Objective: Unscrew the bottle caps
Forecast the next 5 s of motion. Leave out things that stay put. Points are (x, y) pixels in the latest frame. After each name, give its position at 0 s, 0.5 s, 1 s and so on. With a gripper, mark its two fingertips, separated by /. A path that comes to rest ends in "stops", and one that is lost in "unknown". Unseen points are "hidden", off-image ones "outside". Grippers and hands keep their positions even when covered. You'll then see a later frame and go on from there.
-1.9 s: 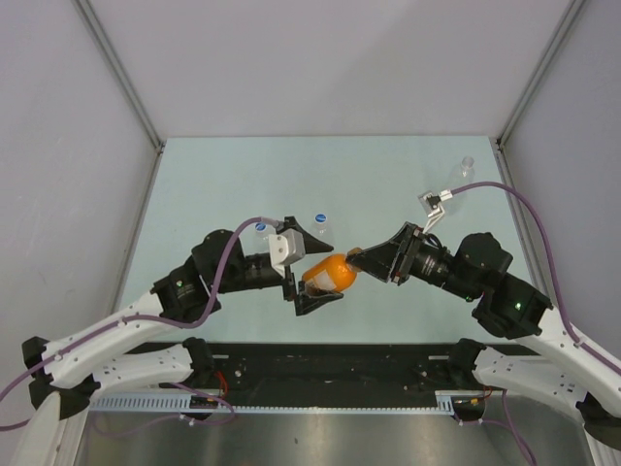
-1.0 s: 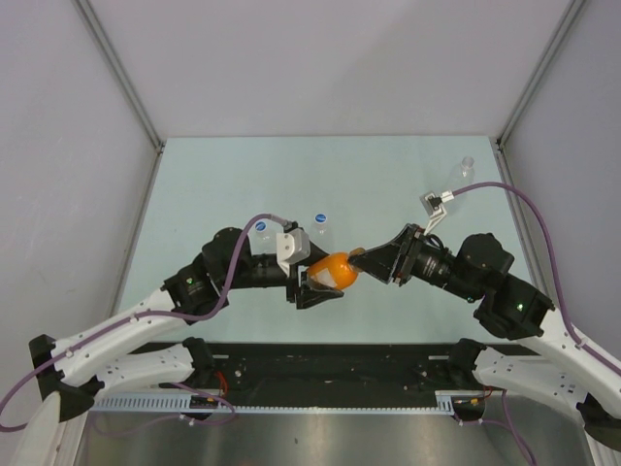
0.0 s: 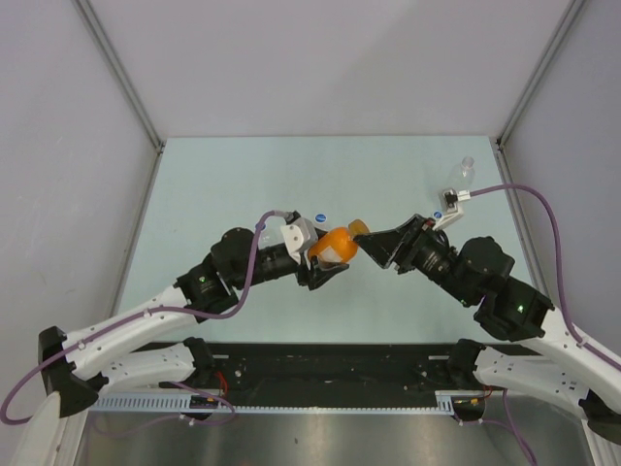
orange juice bottle: (336, 246) (336, 238) (339, 232) (341, 233) (341, 235) (339, 240) (340, 244) (352, 265) (362, 284) (360, 266) (351, 239)
orange bottle cap: (359, 229) (357, 223) (358, 216) (360, 216) (360, 218) (359, 224) (364, 226) (374, 249) (383, 270) (381, 250) (370, 222)
robot's left gripper: (337, 238)/(348, 264) (337, 239)/(350, 265) (334, 224)/(352, 247) (336, 225)/(355, 248) (335, 225)/(354, 248) (336, 233)/(352, 259) (346, 239)/(355, 267) (372, 258)/(362, 287) (378, 288)/(358, 310) (373, 263)/(367, 291) (353, 232)/(364, 258)
robot's right gripper: (356, 236)/(369, 237) (356, 223)/(371, 228) (356, 217)/(368, 226) (355, 214)/(366, 222) (357, 215)/(365, 220) (352, 222)/(362, 223) (354, 226)/(363, 223) (361, 248)/(365, 230) (359, 278)/(359, 257) (354, 264)/(358, 238) (357, 222)/(373, 209)

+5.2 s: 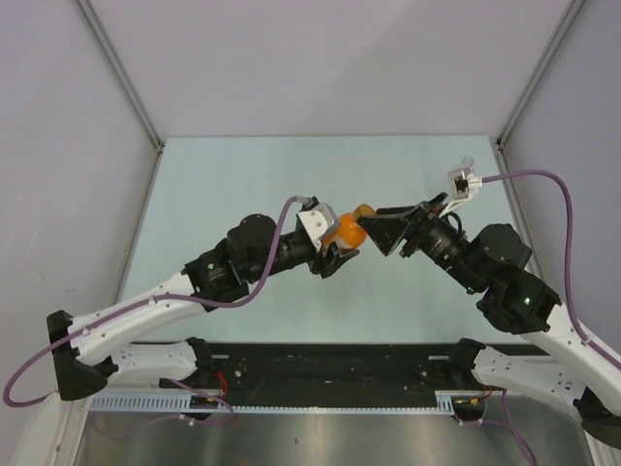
orange juice bottle: (347, 231) (339, 222) (338, 221) (339, 221) (338, 232) (346, 243) (360, 263) (365, 280) (354, 247) (350, 236) (347, 229)
orange bottle cap: (365, 214) (352, 206) (351, 205) (352, 206) (355, 214) (365, 225) (379, 246) (387, 264) (375, 232) (367, 221) (363, 213)
robot's left gripper: (343, 224)/(358, 249) (327, 216)/(347, 238) (325, 214)/(346, 235) (327, 216)/(348, 238) (331, 224)/(349, 249) (350, 238)/(357, 266) (376, 285)/(360, 308) (378, 283)/(363, 307) (363, 244)/(365, 273) (348, 228)/(361, 256) (335, 220)/(354, 244)
robot's right gripper: (359, 217)/(376, 210) (354, 209)/(371, 212) (347, 205)/(364, 209) (346, 204)/(357, 206) (346, 213)/(357, 212) (350, 227)/(359, 219) (356, 268)/(356, 248) (358, 274)/(358, 248) (354, 246)/(364, 220) (366, 206)/(384, 201) (357, 204)/(376, 207)

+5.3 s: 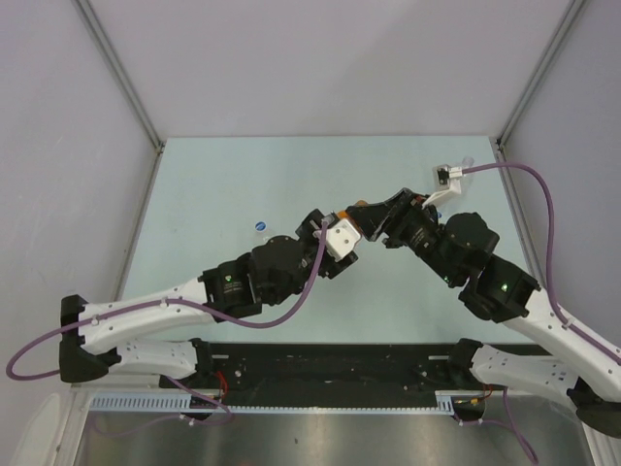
orange juice bottle: (344, 224) (343, 226) (347, 241) (353, 259) (354, 282) (356, 273) (353, 253) (347, 241) (342, 228) stops
orange bottle cap: (361, 209) (359, 210) (363, 225) (368, 243) (369, 265) (372, 256) (369, 237) (362, 224) (355, 212) stops
robot's left gripper: (334, 219)/(354, 242) (333, 219)/(353, 242) (338, 228)/(353, 255) (362, 251)/(359, 280) (368, 287)/(349, 311) (369, 277)/(357, 303) (361, 251)/(362, 278) (347, 232)/(357, 259) (334, 222)/(351, 246) (332, 222)/(351, 245) (329, 218)/(349, 240)
robot's right gripper: (350, 207)/(368, 210) (355, 207)/(365, 208) (352, 219)/(362, 215) (359, 240)/(366, 227) (360, 277)/(360, 257) (360, 271)/(362, 249) (352, 258)/(363, 226) (358, 222)/(379, 204) (356, 209)/(380, 206) (343, 214)/(369, 214) (347, 209)/(366, 210)

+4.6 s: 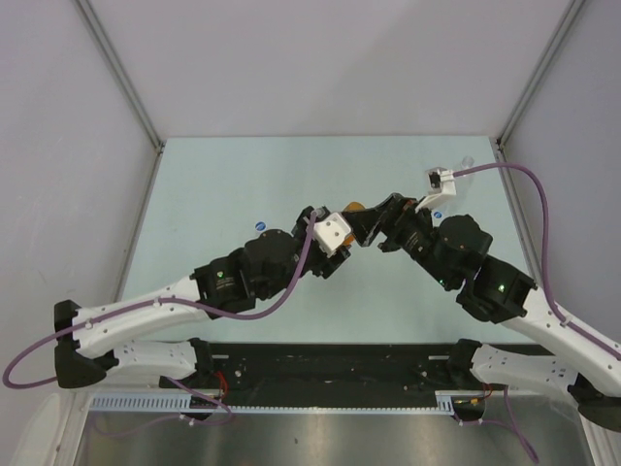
orange juice bottle: (342, 226) (340, 223) (341, 225) (339, 234) (339, 246) (342, 260) (344, 269) (343, 271) (343, 272) (344, 268) (346, 264)
orange bottle cap: (355, 212) (354, 208) (355, 210) (353, 217) (353, 228) (349, 236) (345, 243) (345, 248) (345, 253) (349, 249) (354, 244)
robot's left gripper: (331, 222)/(350, 244) (329, 218)/(349, 240) (330, 220)/(350, 242) (333, 227)/(350, 252) (346, 242)/(349, 271) (358, 259)/(353, 289) (356, 263)/(350, 293) (356, 274)/(349, 304) (353, 266)/(348, 297) (351, 261)/(349, 291) (354, 257)/(355, 285)
robot's right gripper: (344, 213)/(368, 213) (346, 208)/(365, 209) (345, 206)/(357, 206) (345, 217)/(356, 213) (349, 235)/(357, 224) (354, 246)/(358, 236) (355, 243)/(358, 238) (353, 231)/(353, 231) (365, 224)/(383, 211) (379, 213)/(397, 200) (343, 231)/(363, 213)

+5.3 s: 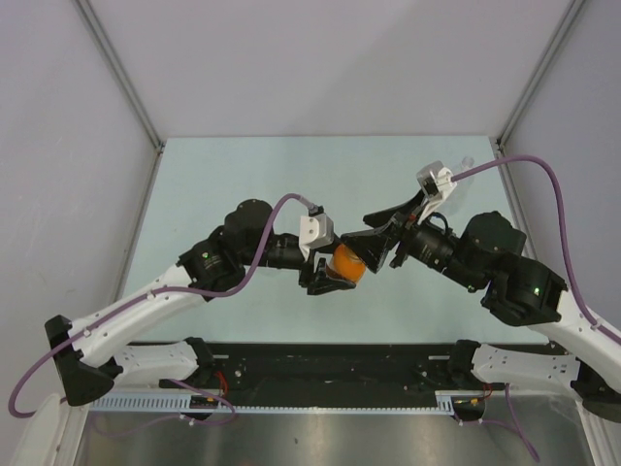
orange juice bottle: (347, 261) (347, 261) (347, 260) (347, 259) (347, 259) (333, 268) (318, 276) (308, 281) stops
orange bottle cap: (356, 242) (357, 241) (357, 240) (367, 233) (379, 225) hidden hidden hidden hidden hidden hidden
robot's left gripper: (354, 255)/(356, 284) (354, 254)/(356, 282) (354, 253)/(356, 282) (354, 253)/(356, 281) (353, 254)/(355, 282) (340, 264)/(343, 292) (325, 269)/(328, 299) (315, 270)/(318, 302) stops
robot's right gripper: (342, 235)/(363, 217) (339, 243)/(360, 225) (343, 239)/(357, 227) (348, 236)/(359, 226) (365, 223)/(378, 215) (402, 189)/(419, 187) (441, 209)/(455, 216) (467, 224)/(478, 233) (471, 251)/(480, 261) (467, 254)/(476, 264) (465, 249)/(474, 259)

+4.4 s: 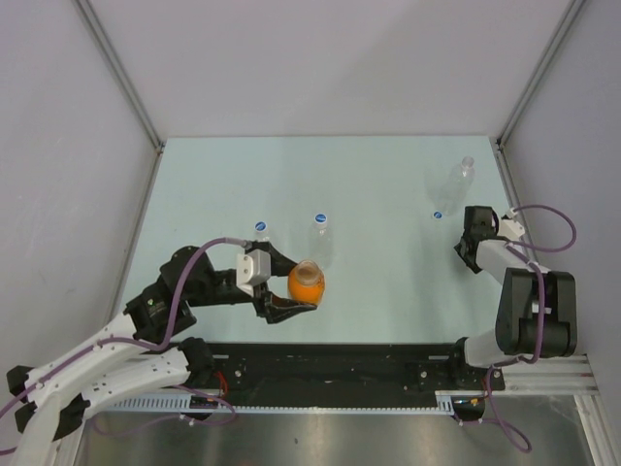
orange juice bottle: (306, 282) (305, 283) (303, 284) (303, 285) (303, 285) (303, 285) (315, 283) (336, 273) (343, 267) stops
robot's left gripper: (314, 274)/(317, 304) (311, 274)/(315, 305) (311, 274)/(315, 305) (312, 275)/(315, 306) (312, 276)/(315, 307) (312, 276)/(315, 307) (319, 276)/(322, 305) (337, 267)/(342, 294) (345, 262)/(350, 289) stops
robot's right gripper: (468, 253)/(477, 264) (465, 250)/(474, 260) (465, 250)/(474, 260) (462, 251)/(472, 261) (459, 249)/(475, 265) (453, 242)/(472, 260) (419, 217)/(443, 233) (361, 239)/(380, 229) (334, 265)/(360, 251) (343, 257)/(357, 250) (344, 258)/(358, 250)

